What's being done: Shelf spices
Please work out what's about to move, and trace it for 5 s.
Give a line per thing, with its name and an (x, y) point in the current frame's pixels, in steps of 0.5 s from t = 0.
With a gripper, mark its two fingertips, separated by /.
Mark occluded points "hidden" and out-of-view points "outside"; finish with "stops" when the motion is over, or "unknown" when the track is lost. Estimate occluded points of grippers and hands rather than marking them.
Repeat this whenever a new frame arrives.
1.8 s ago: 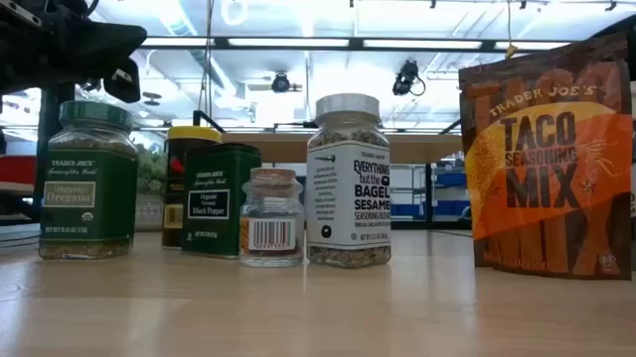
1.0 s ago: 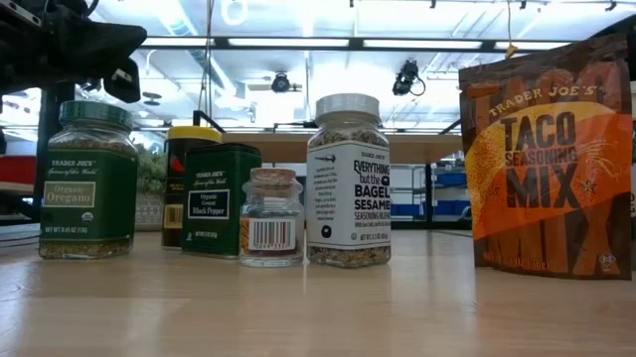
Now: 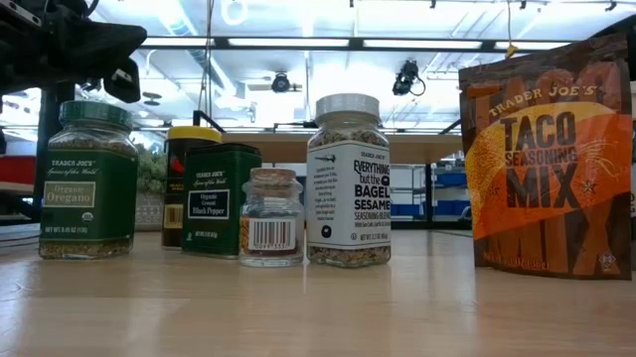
robot's right gripper: (501, 184)/(500, 184) (501, 184)/(500, 184) (501, 184)/(500, 184) (501, 184)/(500, 184) (501, 184)/(500, 184) (501, 184)/(500, 184) (502, 184)/(502, 184) (500, 184)/(499, 184) (493, 172)/(493, 172) (476, 110)/(476, 110) (497, 39)/(497, 39)

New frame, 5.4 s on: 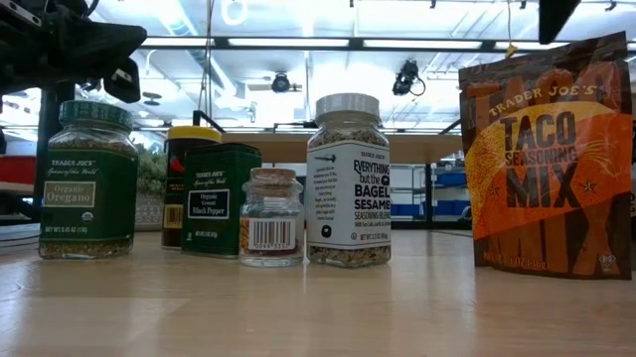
orange taco seasoning pouch: (548, 161) (548, 161) (548, 161) (548, 161) (548, 161) (548, 161) (548, 161) (549, 161) (540, 163) (515, 166) (516, 166)
robot's right gripper: (545, 45)/(545, 45) (533, 19)/(536, 26) outside/(561, 23) (615, 36)/(629, 59) (607, 62)/(618, 72) outside outside (611, 119)/outside (543, 135)/(588, 127) (511, 131)/(549, 126) (528, 107)/(539, 108)

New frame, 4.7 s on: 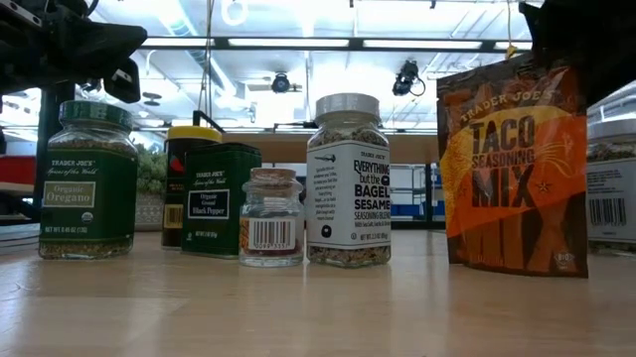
orange taco seasoning pouch: (515, 166) (517, 166) (517, 166) (517, 166) (517, 166) (517, 166) (517, 166) (514, 163) (509, 158) stops
robot's right gripper: (516, 129)/(540, 126) (532, 58)/(542, 61) (432, 11)/(440, 15) (402, 76)/(414, 77) (393, 80)/(423, 90) (419, 78)/(454, 92) (485, 132)/(506, 125) (494, 147)/(522, 143) (473, 144)/(500, 147) (478, 144)/(506, 146) (455, 60)/(480, 73)

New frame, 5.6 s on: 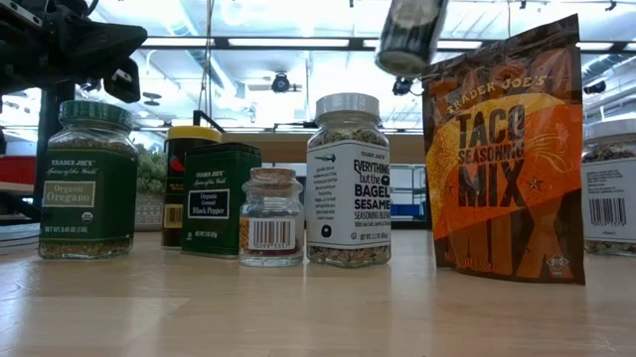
dark-label spice jar: (413, 22) (401, 77) (407, 93) (412, 100) (413, 102) stops
robot's right gripper: outside/(430, 16) (390, 60)/(408, 73) (400, 83)/(417, 92) (405, 97)/(425, 105) (403, 97)/(423, 106) (403, 97)/(423, 106) (399, 95)/(426, 107) (394, 79)/(421, 93) (401, 36)/(427, 48) outside/(462, 6) (448, 37)/(489, 61)

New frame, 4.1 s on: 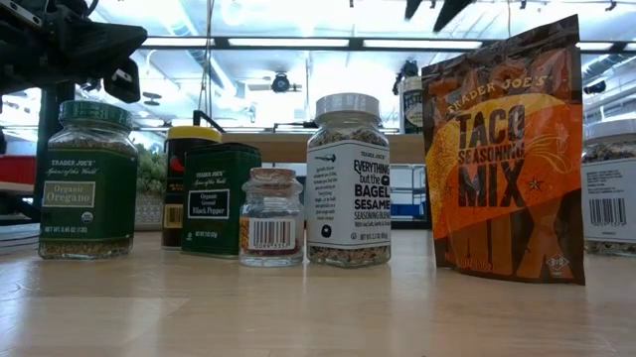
robot's right gripper: (407, 19)/(434, 32) (439, 3)/(471, 14) (444, 50)/(486, 77) (431, 69)/(446, 77) (410, 89)/(416, 91) (407, 99)/(412, 100) (410, 108)/(415, 108) (403, 84)/(407, 85) (436, 30)/(436, 30) (477, 45)/(478, 46) (477, 61)/(478, 62)

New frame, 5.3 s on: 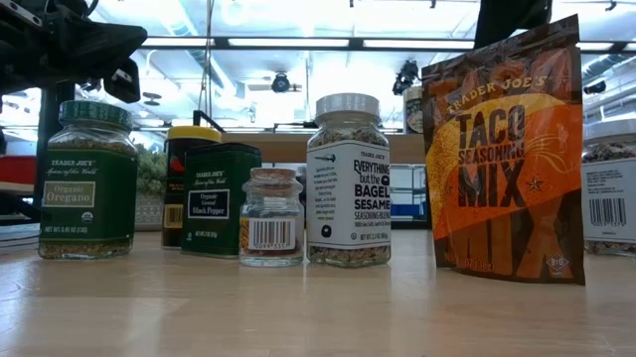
white-label seasoning jar: (615, 187) (615, 187) (615, 187) (615, 187) (605, 186) (596, 185) (544, 136) (480, 75) (417, 14) hidden hidden
robot's right gripper: (479, 56)/(480, 58) (514, 15)/(516, 41) (622, 47)/(634, 60) outside (608, 183)/outside (562, 214)/(596, 213) (581, 154)/(599, 159) outside outside (336, 38)/(350, 55) (321, 105)/(339, 115)

